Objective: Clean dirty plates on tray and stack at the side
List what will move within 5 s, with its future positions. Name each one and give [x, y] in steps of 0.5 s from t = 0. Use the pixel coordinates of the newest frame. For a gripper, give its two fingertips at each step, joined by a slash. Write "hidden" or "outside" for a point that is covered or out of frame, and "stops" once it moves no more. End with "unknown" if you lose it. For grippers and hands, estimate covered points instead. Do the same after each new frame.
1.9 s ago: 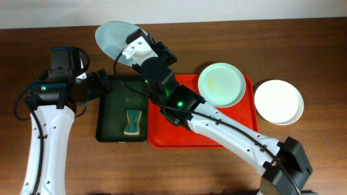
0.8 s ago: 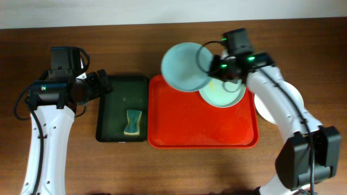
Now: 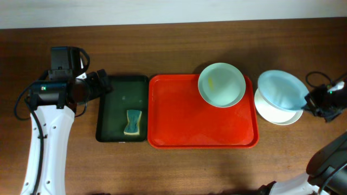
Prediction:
light blue plate: [283, 90] [283, 106] [281, 103] stops
light green plate: [222, 85] [222, 85] [222, 85] [222, 85] [222, 85] [222, 85] [212, 89] [205, 102] [181, 116] [184, 114] [186, 112]
robot's right gripper: [302, 108]/[302, 108] [300, 123]/[301, 124] [286, 112]/[297, 124] [242, 91]/[259, 95] [242, 74]/[251, 75] [240, 80]/[246, 80] [235, 95]/[235, 95] [228, 109]/[228, 109] [204, 119]/[204, 119] [208, 119]/[208, 119] [214, 117]/[214, 117]

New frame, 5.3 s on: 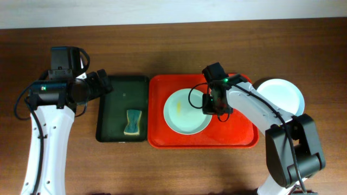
green and yellow sponge: [133, 122] [133, 122] [133, 122] [133, 122] [133, 122] [133, 122] [133, 122] [133, 122] [133, 122] [133, 122] [130, 115]
robot's left gripper: [78, 95]/[107, 83] [78, 95]/[107, 83] [79, 95]/[107, 84] [103, 116]/[130, 108] [104, 112]/[131, 105] [106, 110]/[129, 104] [108, 108]/[124, 106] [118, 111]/[130, 110] [126, 120]/[134, 119] [128, 122]/[136, 122] [132, 124]/[134, 124]
robot's right gripper: [212, 111]/[212, 111] [208, 113]/[218, 114] [209, 101]/[229, 104] [208, 102]/[232, 107] [207, 106]/[220, 108] [209, 110]/[216, 111] [212, 115]/[213, 115] stops

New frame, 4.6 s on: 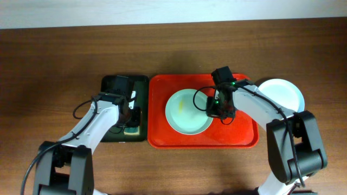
light green plate: [189, 112] [189, 112] [188, 112] [187, 112] [187, 112] [186, 112] [186, 112] [187, 111] [181, 110] [176, 114] [176, 114]
green and yellow sponge: [133, 122] [130, 113] [126, 103] [125, 100] [124, 101] [124, 102] [122, 101] [122, 101] [122, 92] [148, 99] [161, 104]
robot's left gripper: [129, 122]/[136, 122] [133, 124]/[133, 124] [123, 95]/[123, 95] [124, 99]/[124, 99] [128, 111]/[128, 111] [126, 104]/[126, 104] [120, 97]/[120, 97] [120, 97]/[120, 97] [122, 88]/[122, 88] [148, 97]/[148, 97] [160, 100]/[160, 100]
robot's right gripper: [212, 115]/[213, 115] [212, 115]/[213, 115] [210, 117]/[210, 117] [209, 114]/[209, 114] [209, 115]/[209, 115] [209, 115]/[210, 115] [205, 114]/[213, 116] [209, 114]/[209, 114] [203, 113]/[203, 113] [199, 116]/[199, 116] [199, 115]/[199, 115]

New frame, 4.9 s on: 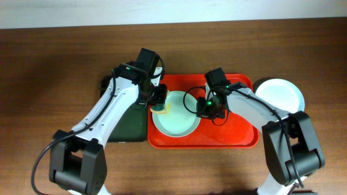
green and yellow sponge: [160, 103] [161, 106] [163, 109] [169, 109] [171, 108] [169, 110] [173, 112] [169, 108] [177, 115] [179, 117] [172, 112]
robot's left gripper: [160, 100]/[160, 100] [162, 100]/[162, 100] [165, 108]/[165, 108] [171, 110]/[171, 110] [170, 98]/[170, 98] [169, 110]/[169, 110] [181, 116]/[181, 116] [170, 108]/[170, 108] [169, 112]/[169, 112] [187, 120]/[187, 120] [171, 108]/[171, 108]

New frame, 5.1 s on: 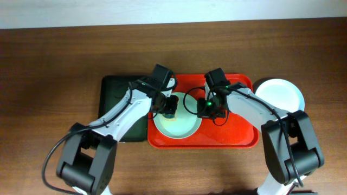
light green plate: [178, 115] [178, 115] [177, 115] [176, 115] [176, 115] [176, 115] [176, 115] [176, 115] [176, 115] [178, 99] [155, 85]
green and yellow sponge: [170, 111] [172, 115] [182, 119] [177, 119] [166, 111] [115, 108] [118, 117] stops
robot's left gripper: [171, 108]/[171, 108] [175, 114]/[175, 114] [183, 118]/[183, 118] [177, 118]/[177, 118] [166, 106]/[166, 106] [114, 104]/[114, 104] [115, 114]/[116, 114] [110, 109]/[126, 104] [84, 94]/[112, 85] stops
robot's right gripper: [200, 115]/[200, 115] [200, 115]/[200, 115] [200, 115]/[200, 115] [199, 115]/[199, 115] [199, 115]/[199, 115] [199, 115]/[199, 115] [199, 115]/[199, 115] [197, 115]/[201, 116] [198, 114]/[202, 115] [203, 104]/[203, 104] [177, 80]/[177, 80]

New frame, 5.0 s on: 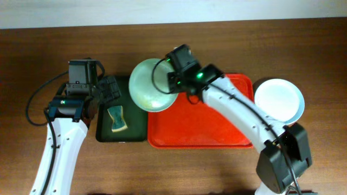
light green plate: [155, 85] [138, 81] [134, 75] [129, 71] [126, 68] [128, 68] [132, 71] [142, 78] [190, 83] [245, 83] [273, 99]
robot's right gripper: [177, 80]/[177, 80] [155, 74]/[155, 73] [149, 66]/[149, 66] [146, 66]/[146, 66] [144, 62]/[144, 62] [144, 60]/[145, 60] [144, 60]/[145, 60] [160, 76]/[161, 76] [209, 85]/[209, 85] [275, 87]/[275, 87] [299, 115]/[299, 115]

